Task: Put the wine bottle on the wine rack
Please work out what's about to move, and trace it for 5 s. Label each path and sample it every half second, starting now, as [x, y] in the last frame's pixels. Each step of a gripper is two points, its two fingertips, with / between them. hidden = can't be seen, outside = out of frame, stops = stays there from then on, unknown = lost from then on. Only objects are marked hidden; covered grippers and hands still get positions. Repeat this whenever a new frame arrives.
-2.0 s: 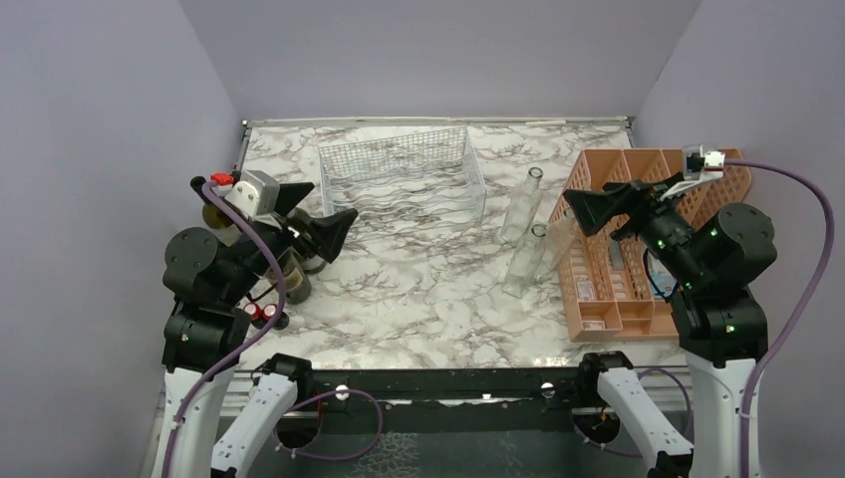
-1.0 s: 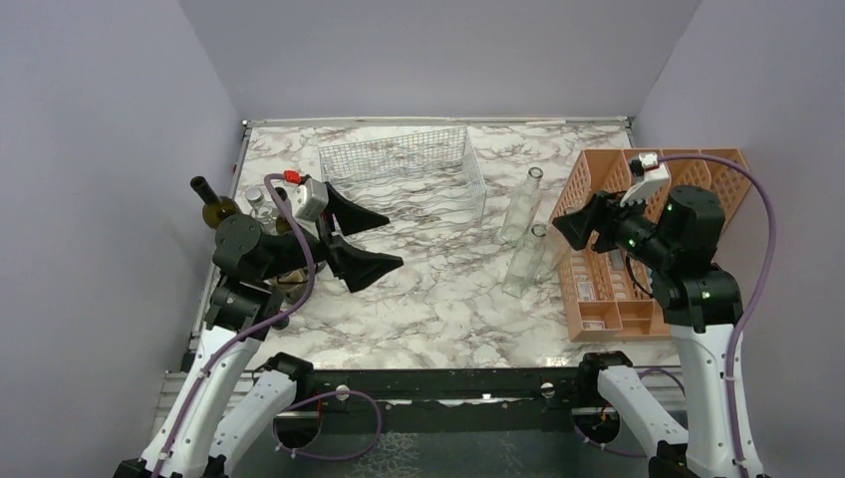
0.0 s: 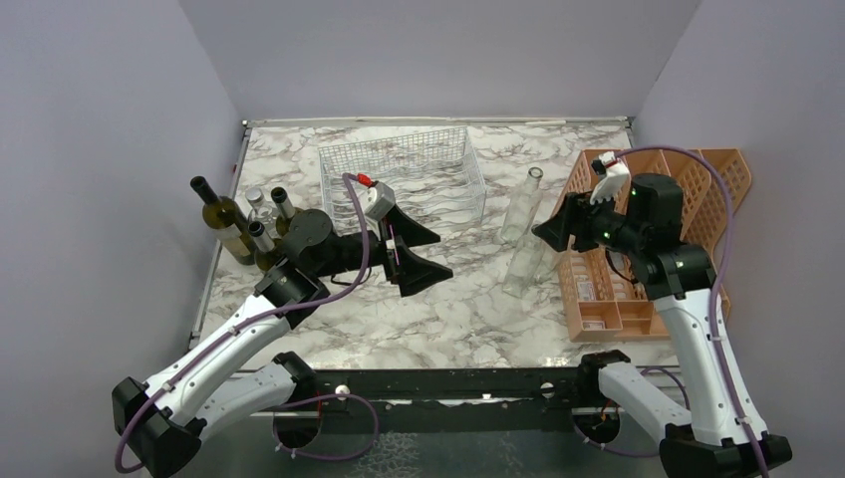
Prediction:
clear glass bottle: [524, 261] [524, 261] [524, 261] [524, 261] [524, 261] [519, 263] [490, 270] [466, 278] [460, 282] stops
robot's left gripper: [441, 236]/[453, 269] [443, 235]/[457, 266] [434, 236]/[451, 267] [430, 234]/[449, 264] [422, 229]/[445, 258] [421, 232]/[445, 259] [431, 252]/[454, 275] [440, 272]/[463, 301] [447, 274]/[459, 298] [454, 284]/[461, 306] [437, 265]/[441, 293]
robot's right gripper: [537, 229]/[558, 224] [524, 233]/[546, 227] [515, 231]/[540, 225] [517, 236]/[538, 229] [522, 237]/[538, 232] [524, 239]/[536, 235] [495, 244]/[505, 239] [477, 253]/[484, 247] [476, 257]/[482, 250] [476, 260]/[482, 253] [478, 261]/[492, 243]

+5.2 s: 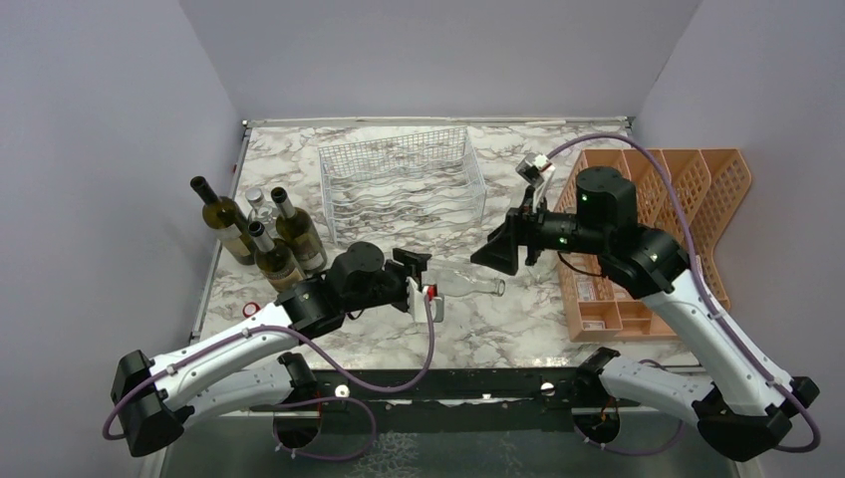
clear glass bottle: [454, 279] [447, 283] [442, 275] [437, 267] [437, 257] [455, 248] [466, 251] [468, 239] [463, 225] [460, 213] [459, 204]
robot's left gripper: [432, 258]/[432, 285] [431, 251]/[427, 275] [428, 250]/[423, 274] [428, 249]/[423, 272] [428, 234]/[425, 271] [409, 222]/[429, 265] [372, 218]/[412, 230] [389, 231]/[427, 241] [395, 246]/[431, 261] [399, 251]/[433, 269] [401, 253]/[435, 271]
robot's right gripper: [472, 256]/[487, 238] [458, 287]/[471, 270] [447, 292]/[457, 281] [440, 294]/[450, 283] [446, 281]/[460, 270] [465, 281]/[482, 271] [469, 281]/[488, 271] [470, 269]/[490, 261] [461, 253]/[481, 250] [445, 233]/[466, 231] [449, 216]/[469, 214]

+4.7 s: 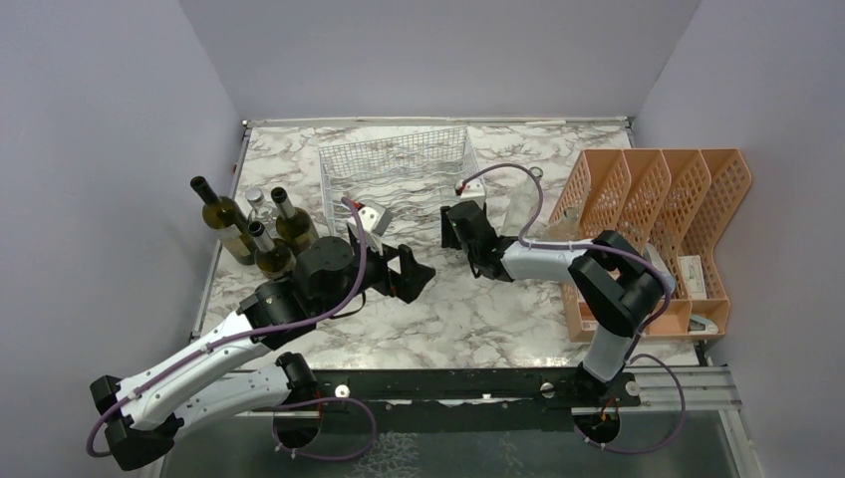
clear glass bottle: [522, 207] [528, 204] [526, 204] [525, 204] [524, 205] [522, 207] [522, 207] [522, 207] [522, 207] [512, 207] [486, 270]
robot's left gripper: [400, 251]/[434, 270] [401, 254]/[435, 273] [400, 256]/[433, 274] [400, 256]/[433, 274] [399, 256]/[433, 274] [396, 256]/[430, 275] [394, 255]/[428, 274] [394, 254]/[428, 274] [393, 253]/[428, 272] [399, 249]/[434, 265] [435, 263]/[462, 287]
robot's right gripper: [446, 227]/[467, 224] [451, 216]/[471, 213] [448, 218]/[468, 213] [445, 215]/[472, 209] [444, 207]/[471, 201] [455, 178]/[486, 172] [492, 153]/[534, 150] [515, 167]/[548, 166] [525, 175]/[537, 174] [528, 160]/[541, 159] [494, 226]/[502, 220]

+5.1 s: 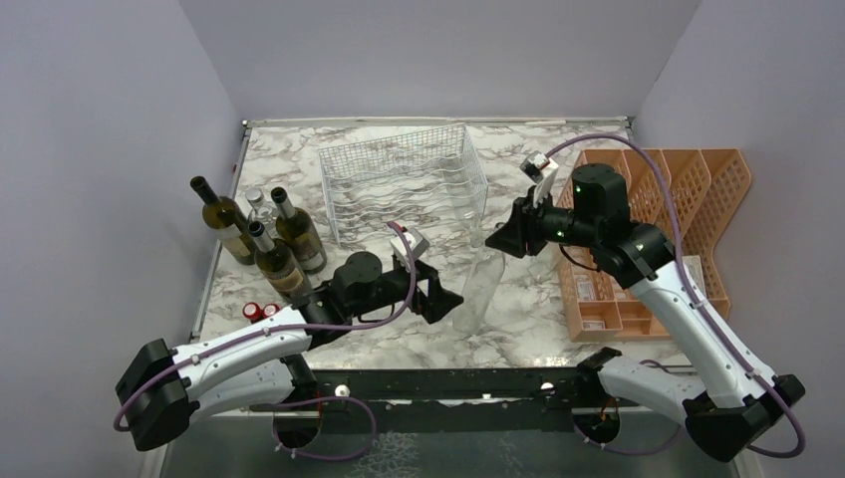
clear glass bottle: [479, 287] [468, 296] [467, 298] [466, 282] [454, 255] [438, 250] [439, 261] [433, 264] [429, 265] [433, 262] [444, 254]
robot's left gripper: [439, 272]/[463, 298] [456, 286]/[468, 317] [464, 295]/[470, 325] [470, 293]/[476, 317] [451, 245]/[465, 272] [422, 230]/[429, 257] [418, 240]/[420, 265] [420, 242]/[421, 267] [418, 246]/[419, 270] [420, 243]/[423, 267] [418, 234]/[428, 274]
robot's right gripper: [488, 239]/[495, 233] [473, 249]/[476, 241] [472, 250]/[474, 241] [475, 247]/[477, 238] [491, 237]/[505, 210] [483, 229]/[500, 204] [457, 266]/[473, 244] [441, 280]/[455, 263] [437, 284]/[449, 269] [442, 282]/[454, 266] [451, 271]/[467, 257]

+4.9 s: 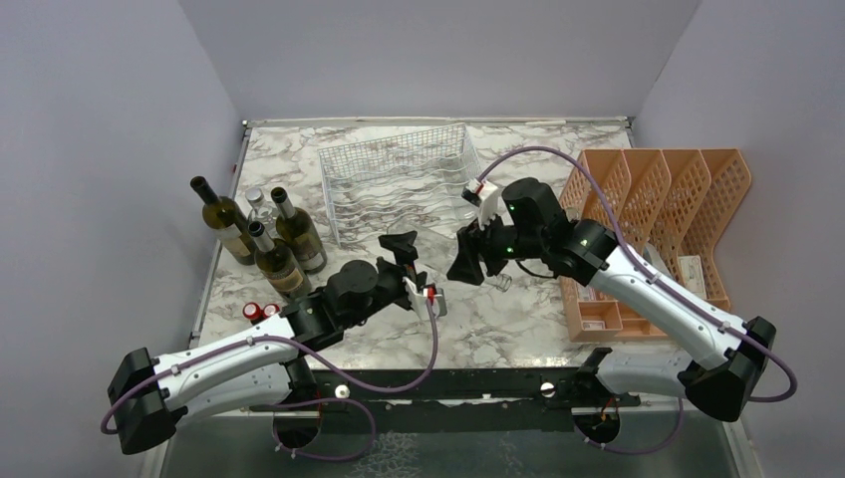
clear glass bottle: [442, 254] [450, 255] [444, 245] [437, 236] [432, 224] [428, 214] [425, 205] stops
robot's left gripper: [418, 234]/[426, 273] [403, 212]/[431, 252] [379, 182]/[424, 208] [374, 176]/[421, 199] [359, 185]/[407, 205] [356, 186]/[404, 205] [356, 184]/[403, 204] [356, 183]/[403, 202] [358, 179]/[406, 199] [381, 185]/[425, 211] [395, 197]/[435, 225]
robot's right gripper: [449, 273]/[464, 258] [457, 277]/[474, 264] [450, 275]/[467, 263] [438, 256]/[457, 248] [430, 239]/[450, 234] [416, 221]/[436, 217] [415, 216]/[435, 212] [411, 215]/[439, 211] [432, 199]/[462, 194] [497, 171]/[534, 168] [554, 192]/[591, 196]

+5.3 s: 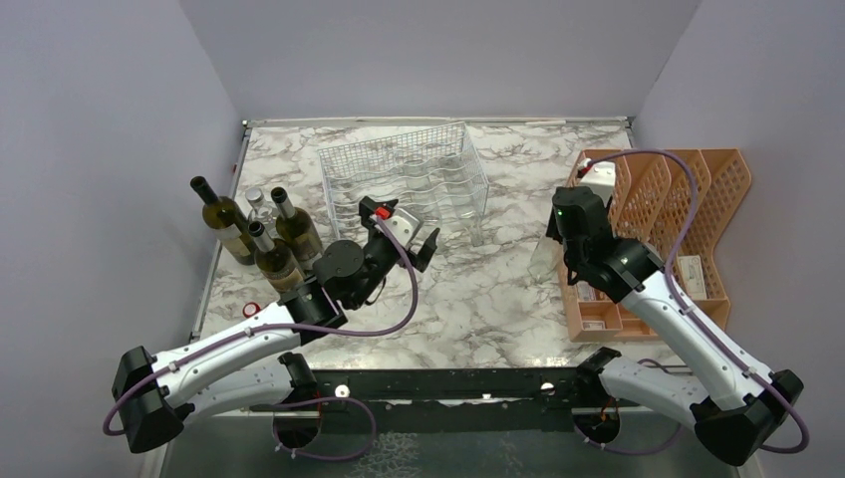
clear glass bottle: [549, 247] [548, 246] [519, 254] [493, 268] [481, 276] [475, 276] [462, 269] [442, 271] [433, 275] [428, 277] [426, 277]
robot's left gripper: [400, 200]/[438, 228] [410, 205]/[446, 233] [442, 227]/[469, 262] [462, 250]/[482, 288] [481, 272]/[487, 300] [478, 270]/[483, 296] [453, 258]/[460, 286] [427, 259]/[430, 284] [424, 256]/[426, 281] stops
robot's right gripper: [560, 214]/[583, 217] [557, 214]/[570, 215] [529, 219]/[541, 216] [499, 228]/[507, 222] [490, 245]/[495, 236] [497, 244]/[502, 234] [499, 249]/[517, 224] [458, 259]/[473, 240] [438, 288]/[450, 272] [433, 291]/[445, 277] [430, 290]/[442, 277]

